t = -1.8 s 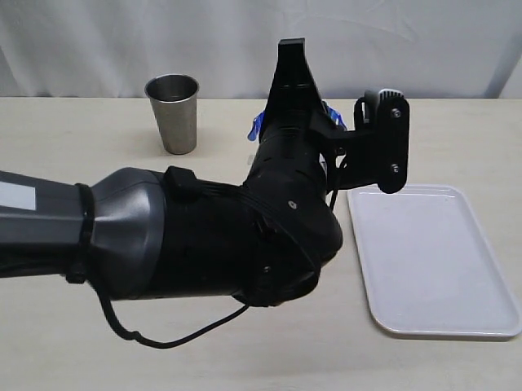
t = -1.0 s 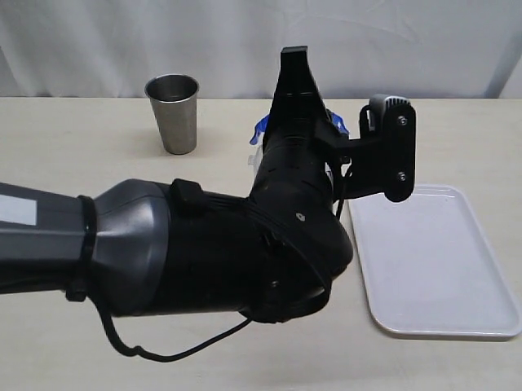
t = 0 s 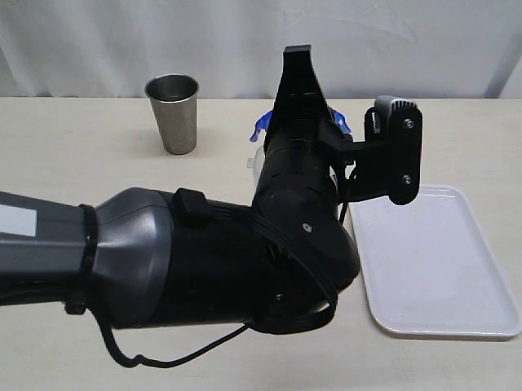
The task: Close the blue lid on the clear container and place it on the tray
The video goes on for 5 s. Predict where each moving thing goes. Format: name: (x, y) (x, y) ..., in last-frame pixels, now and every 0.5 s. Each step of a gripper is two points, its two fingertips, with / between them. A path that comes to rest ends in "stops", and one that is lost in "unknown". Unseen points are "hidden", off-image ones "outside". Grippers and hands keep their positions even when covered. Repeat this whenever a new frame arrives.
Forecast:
blue lid: (300, 125) (297, 121) (292, 131) (287, 146) (285, 145) (282, 137) (276, 130) (277, 130) (274, 132) (277, 139) (280, 145)
robot's left gripper: (311, 109)/(311, 116) (312, 100)/(312, 108) (287, 145)/(287, 151) (298, 157)/(299, 163) (297, 177)/(297, 184) (293, 179)/(292, 185) (285, 173)/(285, 180) (287, 170)/(287, 177) (284, 167)/(284, 173) (286, 162)/(286, 169) (288, 147)/(289, 154)

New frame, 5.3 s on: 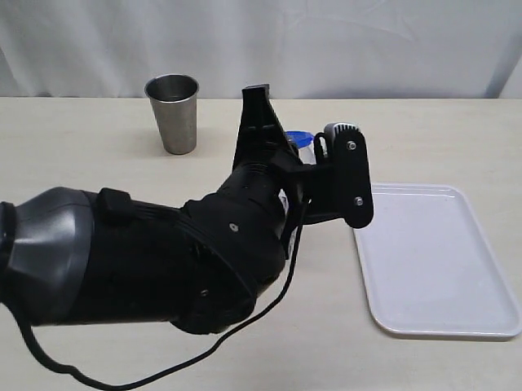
blue lid: (277, 144) (274, 138) (265, 129) (272, 122) (280, 116) (286, 112) (289, 118) (292, 125) (283, 137) (280, 144) (282, 153)
robot's left gripper: (286, 150)/(287, 157) (282, 133)/(283, 140) (272, 119)/(273, 126) (268, 112)/(269, 119) (267, 91)/(268, 98) (286, 97)/(287, 104) (295, 105)/(296, 113) (301, 118)/(302, 125) (289, 131)/(290, 138) (290, 149)/(291, 156) (295, 178)/(296, 185)

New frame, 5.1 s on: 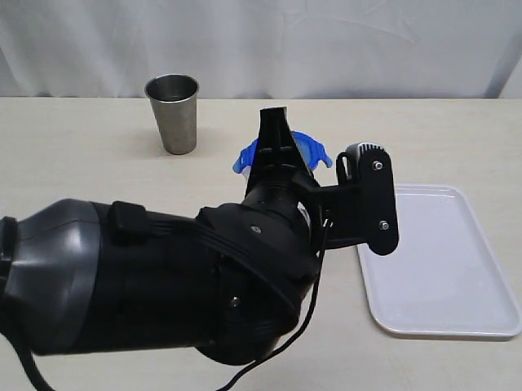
robot's left gripper: (296, 180)/(297, 187) (290, 185)/(291, 192) (292, 187)/(293, 194) (290, 174)/(294, 211) (281, 172)/(289, 209) (271, 138)/(289, 181) (279, 123)/(286, 133) (207, 101)/(215, 110) (151, 71)/(153, 74) (170, 146)/(171, 148) (189, 132)/(190, 133)

